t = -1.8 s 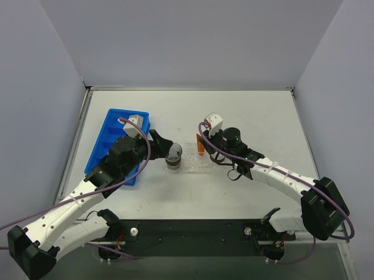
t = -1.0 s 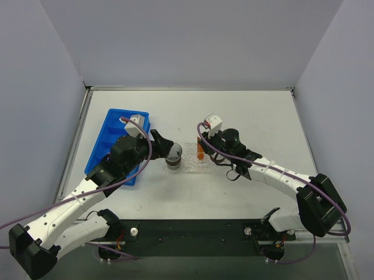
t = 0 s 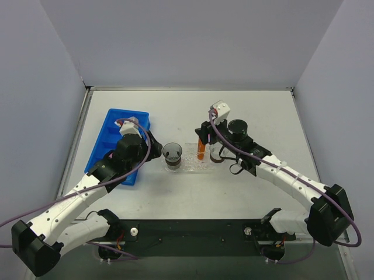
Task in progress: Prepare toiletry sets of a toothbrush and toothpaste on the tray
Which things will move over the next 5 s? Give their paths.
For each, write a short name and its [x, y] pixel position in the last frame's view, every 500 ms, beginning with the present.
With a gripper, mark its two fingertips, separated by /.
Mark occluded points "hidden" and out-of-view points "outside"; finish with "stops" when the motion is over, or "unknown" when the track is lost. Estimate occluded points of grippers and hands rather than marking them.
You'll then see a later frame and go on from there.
pink toothpaste tube: [120, 157] [120, 157] [120, 157] [120, 157] [120, 154] [120, 153] [120, 153] [120, 153] [120, 154] [123, 145] [126, 132]
robot's left gripper: [147, 149]/[161, 145] [126, 150]/[138, 142] [119, 146]/[122, 142] [120, 161]/[123, 157] [118, 160]/[122, 154] [121, 148]/[124, 144] [119, 153]/[122, 147] [119, 157]/[123, 149] [121, 156]/[122, 153] [112, 152]/[114, 150] [111, 135]/[114, 134]
robot's right gripper: [196, 129]/[206, 123] [225, 115]/[232, 114] [231, 116]/[238, 115] [236, 113]/[244, 113] [236, 112]/[244, 112] [235, 113]/[243, 114] [237, 113]/[244, 113] [237, 113]/[245, 113] [238, 112]/[245, 113] [238, 112]/[245, 113] [236, 110]/[243, 110]

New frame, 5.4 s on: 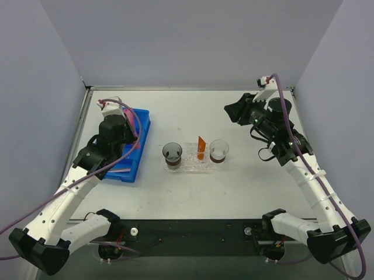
pink toothpaste tube: [129, 121] [151, 131] [173, 141] [185, 147] [185, 146] [185, 146] [188, 141] [187, 143] [186, 144] [187, 146] [188, 148]
robot's left gripper: [130, 128]/[132, 128] [171, 147]/[173, 148] [178, 147]/[180, 148] [182, 147]/[184, 148] [183, 146]/[185, 147] [179, 143]/[192, 148] [175, 136]/[186, 139] [191, 142]/[194, 144] [193, 144]/[194, 145] [193, 149]/[195, 150] [187, 145]/[194, 149]
robot's right gripper: [225, 107]/[231, 106] [194, 120]/[201, 120] [184, 131]/[190, 132] [185, 132]/[191, 133] [186, 133]/[189, 133] [187, 133]/[188, 134] [192, 127]/[193, 127] [189, 128]/[190, 128] [189, 129]/[190, 129] [190, 133]/[193, 132] [193, 132]/[194, 132]

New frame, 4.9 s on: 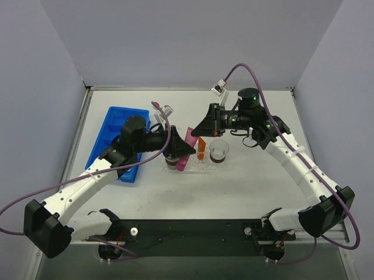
pink toothpaste tube: [188, 148] [193, 148] [196, 143] [194, 138] [192, 137] [192, 138] [192, 140] [192, 141] [192, 143] [193, 146] [194, 147]
robot's left gripper: [190, 147]/[196, 150] [150, 133]/[167, 133] [141, 142]/[158, 139] stops
robot's right gripper: [192, 133]/[193, 133] [209, 127]/[210, 126] [196, 134]/[197, 133] [193, 130]/[195, 128] [191, 130]/[192, 129] [190, 132]/[191, 131] [190, 134]/[191, 132] [191, 136]/[192, 134] [190, 137]/[192, 136] [190, 140]/[192, 138] [189, 140]/[193, 136]

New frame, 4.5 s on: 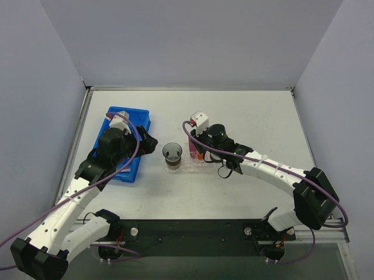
robot's left gripper: [139, 144]/[156, 141] [139, 144]/[156, 141] [132, 149]/[149, 144] [113, 164]/[120, 157] [109, 167]/[113, 161] [112, 168]/[115, 162] [115, 171]/[119, 164] [116, 168]/[116, 168] [108, 162]/[108, 162] [109, 169]/[109, 168] [109, 163]/[111, 160]
robot's right gripper: [190, 140]/[192, 138] [188, 140]/[193, 136] [183, 133]/[192, 126] [199, 115]/[206, 112] [210, 113]/[218, 110] [215, 111]/[224, 108] [218, 109]/[226, 107] [219, 109]/[227, 108] [219, 112]/[227, 110] [227, 109]/[237, 107] [250, 108]/[261, 109]

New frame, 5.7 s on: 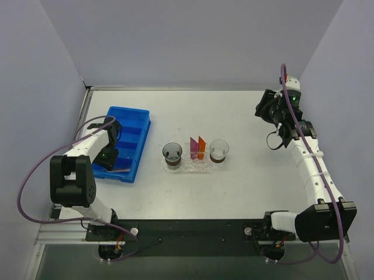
pink toothbrush: [112, 171] [112, 171] [111, 166] [113, 157] [115, 151] [145, 143] [175, 134] [188, 141] [195, 153] [199, 160] [199, 159]
blue compartment bin: [119, 143] [119, 143] [126, 144] [131, 143] stops
grey toothbrush: [112, 170] [112, 170] [110, 166] [110, 163] [110, 162] hidden hidden hidden hidden hidden hidden
robot's left gripper: [109, 171]/[111, 165] [110, 174]/[113, 168] [112, 167]/[112, 167] [110, 157]/[110, 157] [104, 148]/[104, 148] [108, 123]/[108, 123] [174, 123]/[174, 123] [202, 144]/[202, 144] [205, 153]/[205, 153] stops
robot's right gripper: [258, 107]/[269, 110] [260, 106]/[271, 110] [260, 109]/[272, 113] [260, 111]/[271, 115] [261, 110]/[272, 114] [259, 108]/[269, 110] [228, 101]/[237, 101] [211, 119]/[217, 118] [208, 134]/[211, 132] [208, 136]/[209, 135] [209, 136]/[209, 135]

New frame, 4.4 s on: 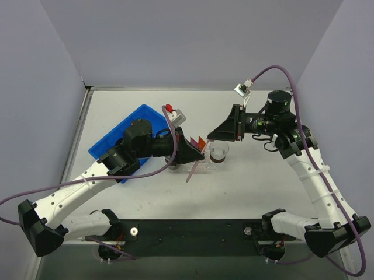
pink toothbrush: [199, 160] [199, 160] [204, 158] [216, 159] [213, 148] [210, 150] [207, 152] [205, 153] [204, 155] [204, 157] [204, 159]
robot's left gripper: [204, 155]/[204, 155] [203, 155]/[203, 155] [180, 134]/[191, 140] [156, 122]/[170, 123] [155, 124]/[168, 123] [155, 128]/[168, 126] [154, 128]/[167, 126] [152, 127]/[164, 125] stops
robot's right gripper: [208, 136]/[209, 135] [208, 136]/[209, 135] [220, 139]/[221, 138] [222, 151]/[225, 150] [217, 143]/[221, 141] [214, 144]/[217, 142] [209, 147]/[212, 145] [204, 149]/[207, 147] [201, 151]/[205, 148] [201, 151]/[205, 148] [201, 158]/[209, 151]

